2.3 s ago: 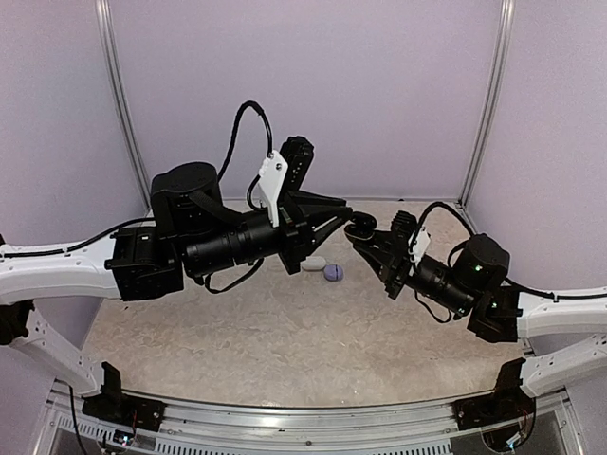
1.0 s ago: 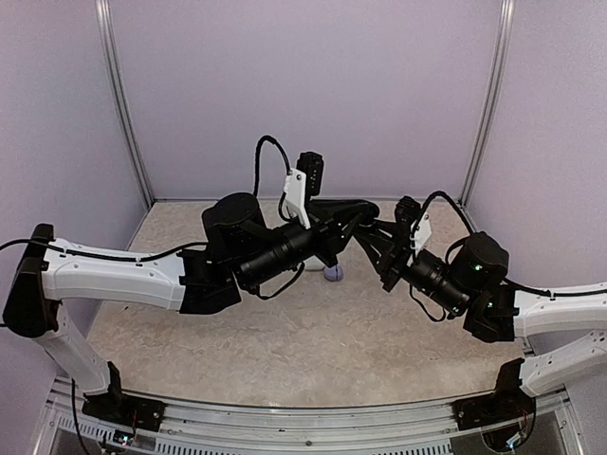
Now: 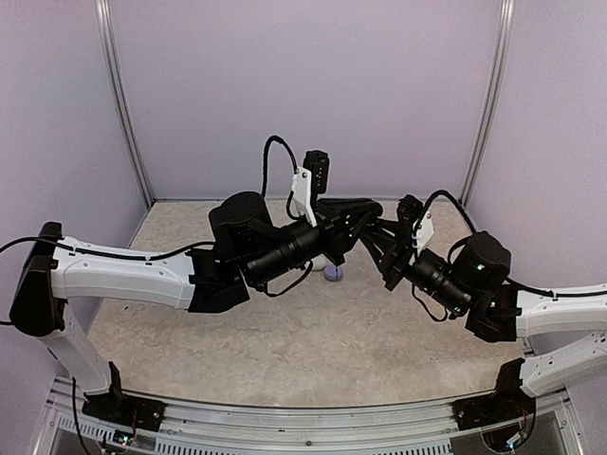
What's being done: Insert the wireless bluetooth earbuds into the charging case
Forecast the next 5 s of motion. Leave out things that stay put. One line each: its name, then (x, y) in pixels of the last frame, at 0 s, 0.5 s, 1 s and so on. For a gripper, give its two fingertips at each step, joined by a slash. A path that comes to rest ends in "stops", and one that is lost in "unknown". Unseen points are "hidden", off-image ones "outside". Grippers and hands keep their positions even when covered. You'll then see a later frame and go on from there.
black charging case: (369, 217) (371, 217) (372, 215) (374, 214) (374, 214) (374, 215) (371, 218) (367, 224) (368, 235) (372, 255) (364, 268)
black earbud: hidden hidden hidden hidden hidden hidden hidden hidden hidden (291, 267) (280, 299)
robot's left gripper: (371, 206)/(375, 208) (371, 205)/(375, 208) (373, 205)/(378, 207) (375, 202)/(380, 204) (376, 202)/(381, 204) (376, 202)/(381, 204) (374, 205)/(379, 208) (371, 214)/(375, 218) (350, 192)/(354, 196) (288, 260)/(291, 263) (277, 282)/(280, 285)
robot's right gripper: (358, 230)/(367, 222) (360, 229)/(368, 221) (360, 228)/(368, 221) (363, 226)/(371, 218) (364, 226)/(372, 218) (364, 226)/(372, 218) (361, 231)/(369, 223) (357, 241)/(364, 231) (360, 250)/(367, 240) (368, 272)/(374, 258) (361, 287)/(365, 272)

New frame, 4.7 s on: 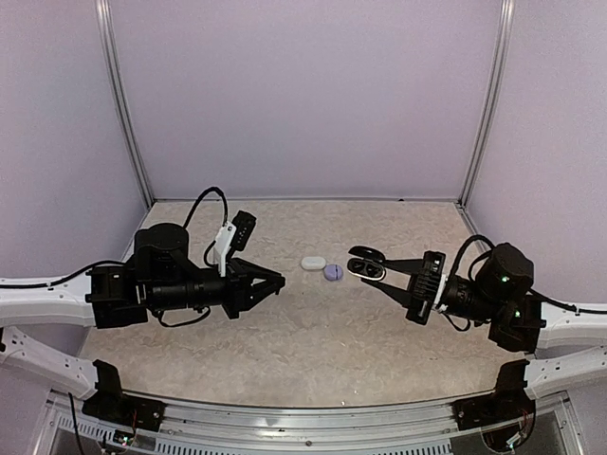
black charging case: (366, 263) (364, 270) (364, 274) (365, 273) (368, 269) (371, 267) (372, 266) (365, 259) (358, 253) (349, 254) (347, 255)
black earbud: (278, 289) (281, 304) (246, 356) (228, 376) (226, 377) (226, 378) (228, 378) (255, 297) (276, 230) hidden hidden
robot's left gripper: (280, 278)/(283, 281) (284, 281)/(288, 284) (247, 361)/(252, 363) (230, 373)/(236, 377) (229, 370)/(238, 377) (227, 374)/(234, 381) (233, 374)/(237, 378) (272, 311)/(276, 314) (276, 217)/(279, 222) (341, 255)/(345, 263) (356, 246)/(360, 254)
robot's right gripper: (364, 278)/(368, 263) (361, 289)/(364, 274) (363, 290)/(366, 275) (364, 289)/(367, 275) (367, 285)/(370, 270) (369, 283)/(373, 269) (370, 282)/(374, 268) (370, 271)/(375, 257) (350, 274)/(354, 260) (344, 272)/(347, 258) (342, 271)/(346, 257)

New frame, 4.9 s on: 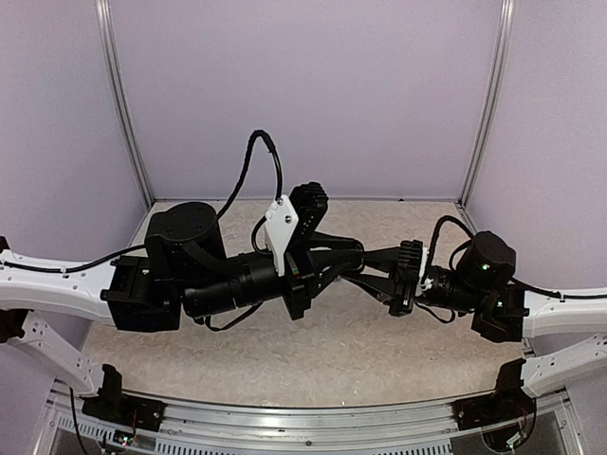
robot's left gripper: (355, 246)/(360, 253) (352, 241)/(357, 248) (354, 242)/(359, 249) (355, 241)/(360, 248) (357, 244)/(361, 251) (353, 254)/(356, 262) (348, 260)/(350, 268) (348, 260)/(350, 268) (347, 255)/(353, 274) (339, 241)/(348, 278) (284, 205)/(307, 259)
robot's right gripper: (342, 272)/(345, 258) (343, 270)/(346, 256) (344, 267)/(348, 253) (345, 268)/(348, 254) (344, 272)/(347, 258) (344, 284)/(345, 269) (346, 284)/(347, 270) (345, 285)/(345, 271) (344, 285)/(344, 271) (348, 276)/(348, 262) (349, 280)/(348, 266)

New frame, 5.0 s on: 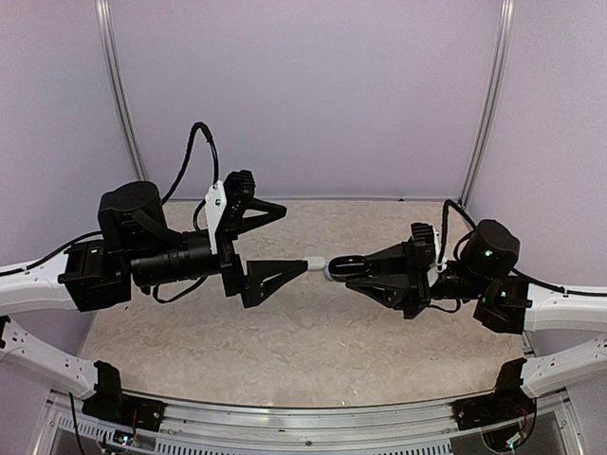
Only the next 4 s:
black charging case: (348, 267) (342, 252) (328, 271) (317, 287) (315, 290) (312, 293) stops
robot's left gripper: (284, 211)/(306, 263) (274, 233)/(300, 273) (264, 246)/(293, 281) (250, 238)/(282, 270) (245, 236)/(278, 266) (243, 237)/(277, 267) (235, 226)/(271, 239) (207, 232)/(236, 226) (209, 266)/(239, 260)
robot's right gripper: (349, 280)/(348, 266) (345, 256)/(346, 248) (325, 276)/(328, 272) (315, 294)/(320, 293) (311, 293)/(317, 293) (314, 296)/(327, 297) (326, 270)/(351, 265) (373, 239)/(401, 233) (393, 257)/(420, 257)

